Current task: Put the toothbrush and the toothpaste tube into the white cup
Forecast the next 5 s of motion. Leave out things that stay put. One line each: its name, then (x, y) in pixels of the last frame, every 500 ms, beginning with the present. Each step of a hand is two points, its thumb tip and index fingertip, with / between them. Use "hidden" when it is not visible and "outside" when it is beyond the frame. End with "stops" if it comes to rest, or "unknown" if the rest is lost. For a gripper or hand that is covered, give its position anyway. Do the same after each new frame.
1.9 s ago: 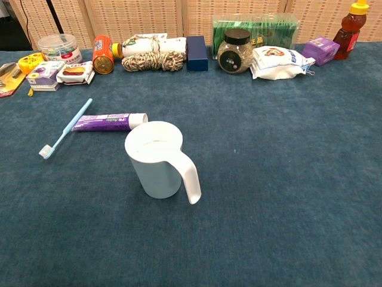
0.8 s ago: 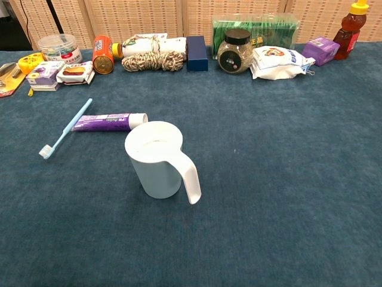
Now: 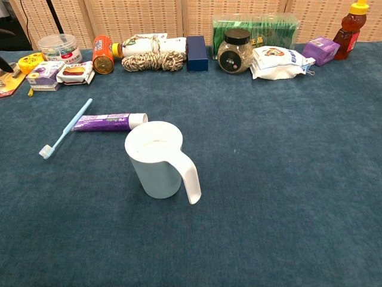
light blue toothbrush: (67, 129) (67, 129) (67, 129) (67, 130) (68, 130) (64, 131) (64, 132) (67, 132) (65, 132) (62, 118) (61, 96)
five-fingered robot hand: (0, 105)/(13, 72) (32, 120)/(64, 99) (51, 125)/(78, 109) (61, 130)/(83, 118) (65, 131)/(81, 123) (61, 133)/(72, 126) (61, 132)/(70, 126) (64, 133)/(72, 128) (63, 133)/(70, 128) (59, 118)/(66, 113) (53, 103)/(68, 90)

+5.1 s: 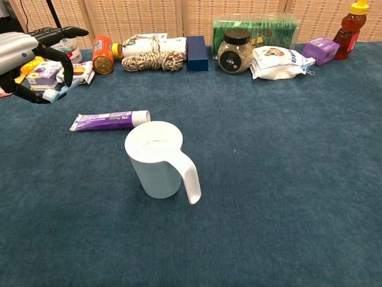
light blue toothbrush: (61, 92) (63, 68) (60, 48) (93, 68) (160, 117) (173, 145) (169, 159) stops
five-fingered robot hand: (51, 100)/(68, 85) (73, 80)/(76, 71) (70, 65)/(75, 56) (107, 91)/(112, 81) (162, 123)/(168, 113) (166, 119)/(183, 97) (129, 94)/(156, 51) (94, 99)/(113, 61) (100, 121)/(115, 100) (109, 127)/(121, 107) (116, 126)/(125, 109)

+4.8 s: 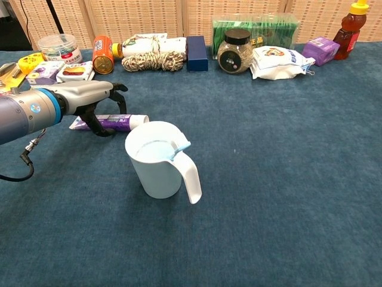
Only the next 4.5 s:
purple toothpaste tube: (110, 123) (116, 110) (124, 89) (131, 67) (134, 44) (137, 62) (147, 97) (155, 122) (163, 139) (166, 141)
five-fingered robot hand: (115, 132)/(124, 115) (118, 119)/(126, 99) (125, 97)/(135, 83) (132, 76)/(146, 65) (133, 52)/(152, 40) (135, 73)/(157, 62) (146, 109)/(167, 98) (155, 133)/(172, 122) (148, 127)/(182, 74) (32, 47)/(55, 25)

